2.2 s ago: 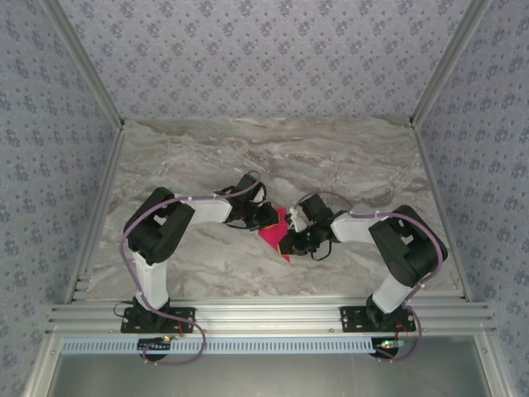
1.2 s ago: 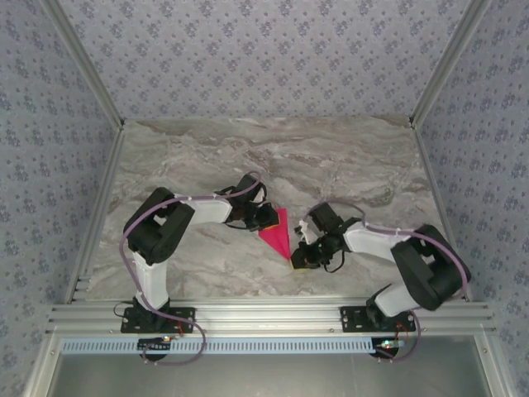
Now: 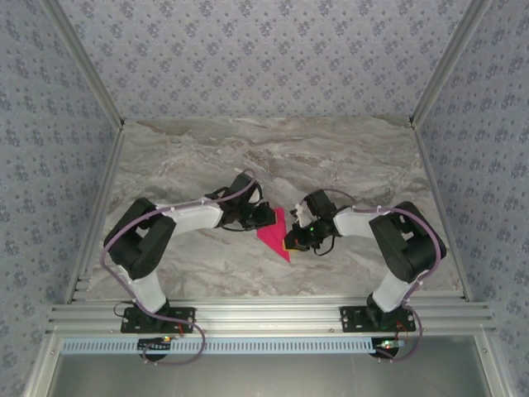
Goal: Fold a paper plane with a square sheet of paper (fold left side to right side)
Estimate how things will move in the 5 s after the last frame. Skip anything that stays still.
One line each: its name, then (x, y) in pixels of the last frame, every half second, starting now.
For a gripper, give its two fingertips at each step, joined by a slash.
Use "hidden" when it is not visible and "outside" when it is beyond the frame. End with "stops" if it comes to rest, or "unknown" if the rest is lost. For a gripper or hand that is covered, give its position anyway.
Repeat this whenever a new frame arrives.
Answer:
red folded paper: (274, 231) (274, 231) (274, 231) (274, 231) (274, 231) (274, 231) (274, 231) (275, 228) (277, 214) (280, 200) (281, 197)
robot's left gripper: (274, 223)/(275, 222) (282, 235)/(282, 235) (280, 235)/(280, 235) (266, 214)/(266, 214) (255, 202)/(257, 201) (250, 199)/(257, 196) (263, 221)/(270, 217) (276, 209)/(277, 209) (275, 171)/(275, 171) (278, 172)/(278, 172) (260, 179)/(269, 174)
robot's right gripper: (285, 249)/(285, 249) (285, 249)/(285, 249) (285, 250)/(285, 250) (285, 250)/(285, 250) (284, 249)/(285, 250) (285, 231)/(294, 232) (299, 231)/(312, 231) (305, 226)/(321, 233) (302, 211)/(308, 219) (283, 203)/(285, 209) (285, 205)/(286, 205)

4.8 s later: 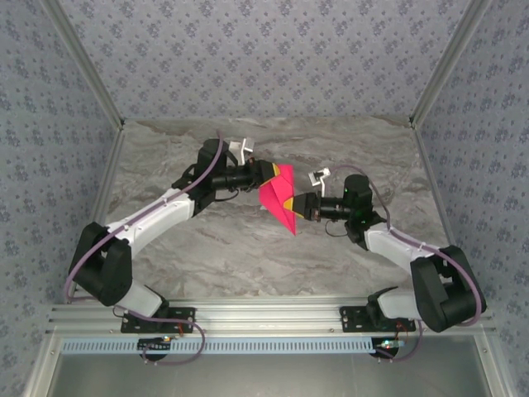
red folded paper: (279, 195) (284, 199) (294, 219) (288, 227) (288, 227) (288, 227) (288, 228) (283, 232) (279, 234) stops
robot's left gripper: (276, 174)/(279, 172) (222, 181)/(236, 177) (185, 205)/(202, 198) (184, 216)/(203, 208) (218, 224)/(232, 215) (263, 218)/(276, 211) (274, 216)/(282, 212) (272, 216)/(272, 216) (271, 218)/(271, 218) (271, 218)/(271, 218) (252, 222)/(262, 219)
robot's right gripper: (283, 205)/(284, 206) (290, 211)/(291, 211) (296, 223)/(297, 223) (283, 242)/(292, 230) (282, 223)/(309, 214) (317, 209)/(342, 213) (318, 217)/(342, 218) (305, 218)/(319, 222) (292, 216)/(299, 219) (286, 222)/(288, 223) (292, 224)/(292, 224)

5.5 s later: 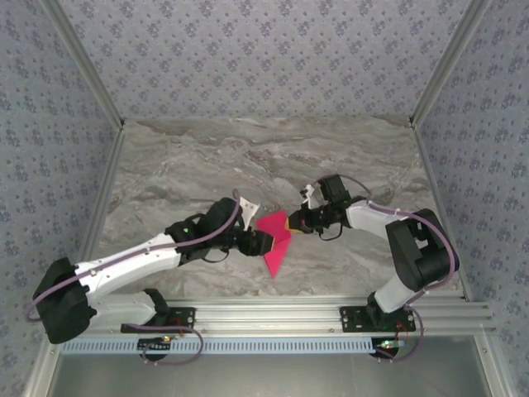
robot's left gripper: (257, 234)/(271, 240) (264, 254)/(281, 263) (267, 252)/(284, 261) (265, 255)/(277, 260) (269, 257)/(273, 259) (273, 256)/(273, 256) (270, 251)/(270, 251) (272, 249)/(272, 249) stops
robot's right gripper: (286, 228)/(286, 228) (280, 231)/(280, 231) (280, 230)/(281, 230) (278, 229)/(278, 229) (278, 229)/(278, 229) (275, 225)/(279, 227) (291, 208)/(303, 215) (289, 219)/(300, 224) (281, 225)/(292, 229) (277, 232)/(287, 235) (273, 230)/(282, 234)

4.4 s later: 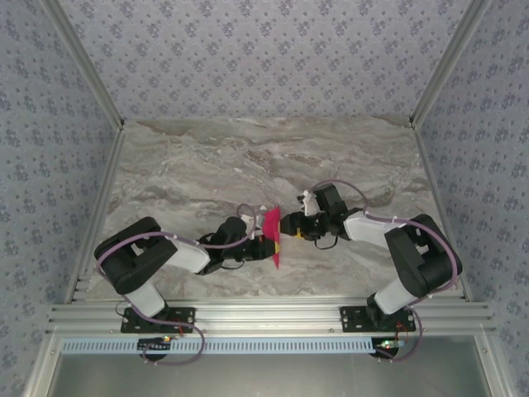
robot's left gripper: (278, 248)/(278, 248) (276, 249)/(276, 249) (275, 249)/(275, 249) (273, 247)/(275, 247) (259, 234)/(266, 231) (258, 235)/(266, 231) (265, 232)/(270, 229) stops
robot's right gripper: (278, 230)/(289, 233) (273, 231)/(283, 234) (272, 230)/(281, 233) (272, 229)/(281, 233) (272, 229)/(281, 233) (272, 229)/(281, 233) (272, 229)/(281, 233) (271, 228)/(281, 232) (271, 207)/(285, 215) (264, 205)/(277, 213) (265, 208)/(279, 217)

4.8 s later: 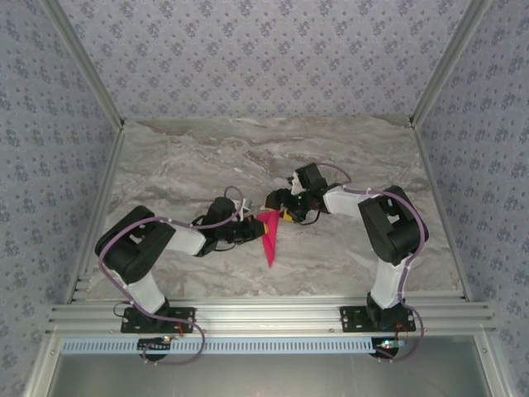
robot's right gripper: (265, 207)/(279, 216) (264, 209)/(278, 217) (264, 210)/(279, 217) (263, 209)/(278, 217) (262, 211)/(277, 218) (261, 213)/(277, 218) (261, 213)/(277, 219) (261, 213)/(277, 219) (261, 213)/(277, 219) (264, 208)/(279, 212) (269, 222)/(269, 222)

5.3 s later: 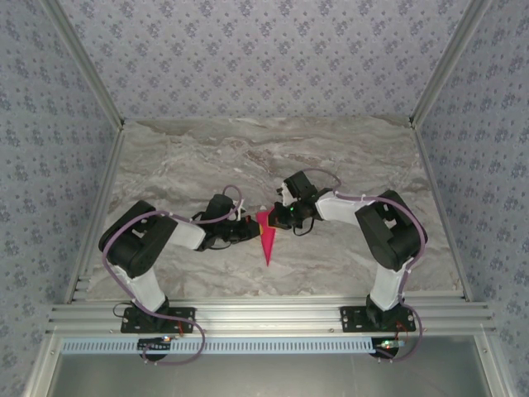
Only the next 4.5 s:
robot's left gripper: (261, 231)/(261, 231) (261, 231)/(261, 231) (259, 230)/(262, 229) (266, 231)/(270, 230) (274, 243)/(279, 242) (273, 246)/(277, 244) (271, 248)/(275, 247) stops

